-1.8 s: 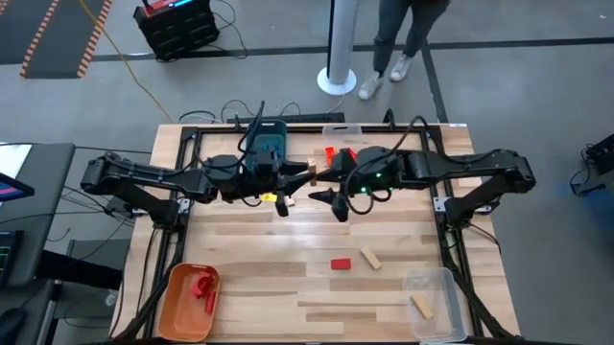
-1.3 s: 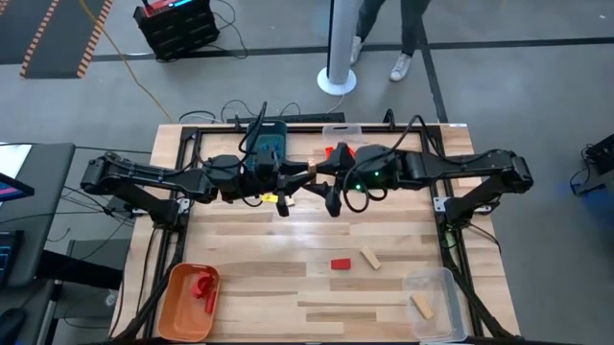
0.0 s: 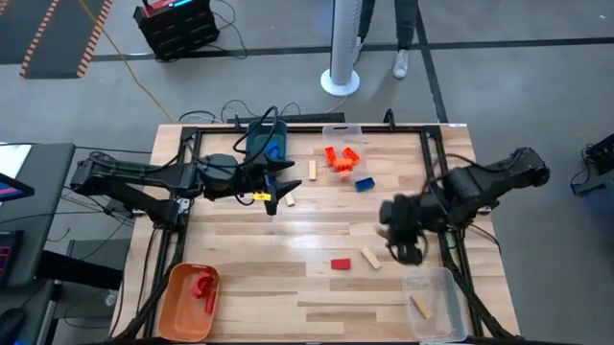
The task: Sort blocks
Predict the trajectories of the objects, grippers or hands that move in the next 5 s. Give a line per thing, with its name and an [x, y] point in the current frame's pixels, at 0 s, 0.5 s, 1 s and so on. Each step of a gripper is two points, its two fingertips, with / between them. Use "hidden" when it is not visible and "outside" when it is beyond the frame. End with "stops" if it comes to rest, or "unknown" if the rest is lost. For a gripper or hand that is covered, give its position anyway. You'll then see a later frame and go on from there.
wooden block: [385, 234] [406, 258] [427, 283] hidden hidden [433, 296] [433, 296] [433, 296] [433, 296] [433, 296] hidden
wooden block: [370, 258] [370, 258] [370, 258] [370, 258] [370, 258] [370, 258] [370, 258] [371, 259] [372, 260] [381, 266] hidden
white tower fan: [343, 41] [376, 46] [408, 52] [409, 42] [380, 26] [319, 14] [281, 11] [272, 11] stops
robot's left gripper: [295, 163]/[301, 179] [293, 161]/[301, 179] [293, 162]/[300, 179] [292, 164]/[299, 181] [291, 163]/[299, 180] [288, 159]/[296, 173] [275, 173]/[281, 187] [265, 168]/[270, 184] [264, 169]/[269, 186] [263, 173]/[268, 189] [262, 159]/[267, 176]
robot's right gripper: [386, 245]/[386, 241] [425, 271]/[426, 267] [432, 304]/[434, 300] [427, 302]/[430, 299] [428, 312]/[438, 304] [394, 273]/[402, 263] [363, 257]/[371, 248] [363, 261]/[371, 252] [363, 261]/[370, 254] [370, 256]/[371, 255] [408, 290]/[410, 289]

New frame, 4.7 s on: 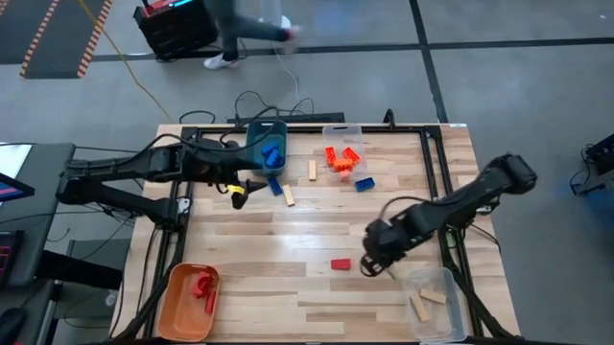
wooden block: [388, 270] hidden hidden [413, 317] stops
blue block: [365, 184] [365, 184] [365, 184] [365, 184] [365, 184] [365, 184] [365, 184] [365, 184] [365, 185] [362, 190] [338, 173]
robot's left gripper: [263, 167]/[268, 184] [263, 155]/[268, 172] [264, 154]/[269, 171] [264, 154]/[269, 172] [259, 160]/[265, 176] [258, 161]/[264, 176] [255, 163]/[262, 177] [254, 164]/[261, 178] [252, 165]/[260, 179] [252, 165]/[260, 179] [259, 166]/[266, 180]
robot's right gripper: [380, 264]/[382, 263] [423, 304]/[425, 303] [415, 309]/[421, 307] [416, 290]/[427, 287] [374, 213]/[383, 204] [368, 188]/[372, 175] [372, 192]/[374, 179] [366, 193]/[367, 180] [366, 195]/[368, 183] [366, 194]/[367, 191] [339, 191]/[340, 187]

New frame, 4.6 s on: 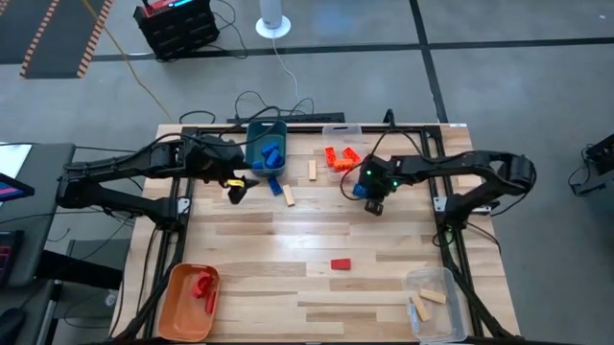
blue block: [362, 192] [332, 168] [306, 148] [298, 146] [297, 146] [297, 147] [277, 143] [271, 151] [272, 156] hidden hidden
robot's left gripper: [252, 167]/[259, 181] [265, 166]/[272, 178] [285, 145]/[293, 156] [286, 138]/[295, 148] [289, 134]/[296, 145] [295, 139]/[298, 143] [277, 137]/[281, 140] [262, 148]/[266, 151] [266, 146]/[274, 153] [304, 153]/[313, 159] [308, 164]/[318, 167]
robot's right gripper: [366, 197]/[367, 194] [331, 184]/[333, 180] [309, 156]/[311, 152] [303, 153]/[305, 148] [301, 152]/[303, 148] [297, 156]/[302, 147] [304, 158]/[314, 140] [310, 165]/[321, 149] [317, 168]/[328, 152] [341, 156]/[352, 141] [347, 173]/[355, 158]

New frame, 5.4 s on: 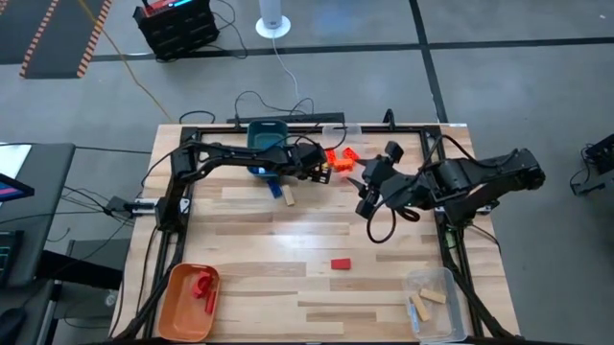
robot's left gripper: [308, 170]/[319, 173] [311, 167]/[321, 171] [306, 167]/[315, 173] [309, 168]/[315, 177] [312, 186]/[316, 197] [309, 169]/[313, 180] [315, 156]/[319, 167] [321, 184]/[323, 194] [322, 157]/[324, 166] [318, 178]/[320, 186] [322, 161]/[324, 170]

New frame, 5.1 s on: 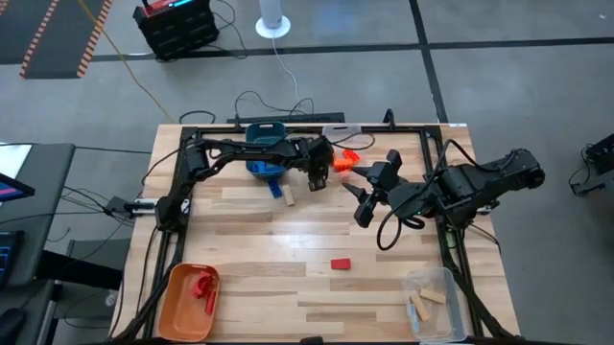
wooden block: hidden [313, 198] [313, 198] hidden hidden hidden [327, 189] [348, 167] [369, 148] [374, 148] [376, 156]
robot's left gripper: [320, 164]/[322, 172] [311, 187]/[313, 196] [315, 191]/[309, 199] [316, 198]/[308, 204] [312, 201]/[305, 206] [310, 201]/[306, 205] [320, 195]/[318, 200] [350, 160]/[350, 167] [370, 146]/[370, 154] stops
robot's right gripper: [344, 183]/[351, 171] [344, 183]/[351, 170] [343, 183]/[351, 170] [343, 183]/[350, 170] [343, 183]/[351, 170] [343, 182]/[351, 170] [368, 173]/[375, 161] [380, 205]/[382, 191] [373, 177]/[379, 162] [360, 168]/[366, 149] [360, 157]/[362, 149]

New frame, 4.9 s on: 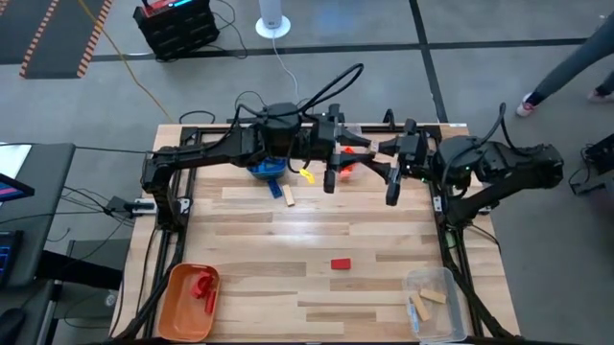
wooden block: [373, 148] [388, 191] [403, 234] hidden hidden hidden hidden [417, 289] stops
red block: [341, 264] [341, 264] [341, 264] [341, 264] [341, 264] [341, 264] [341, 264] [341, 264] [341, 263] [334, 258] [323, 251]
robot's left gripper: [373, 146]/[373, 154] [367, 133]/[370, 158] [329, 143]/[332, 164] [323, 179]/[321, 197] [319, 220]/[314, 236] [329, 243]/[323, 260] [347, 253]/[345, 270] [350, 248]/[350, 265] [352, 256]/[352, 275] [345, 261]/[345, 269] [298, 255]/[298, 264]
robot's right gripper: [359, 159]/[363, 147] [363, 155]/[364, 152] [402, 241]/[403, 239] [420, 301]/[422, 300] [420, 308]/[429, 305] [413, 298]/[427, 297] [393, 254]/[401, 249] [389, 248]/[395, 241] [388, 250]/[394, 243] [388, 250]/[394, 242] [387, 244]/[392, 234]

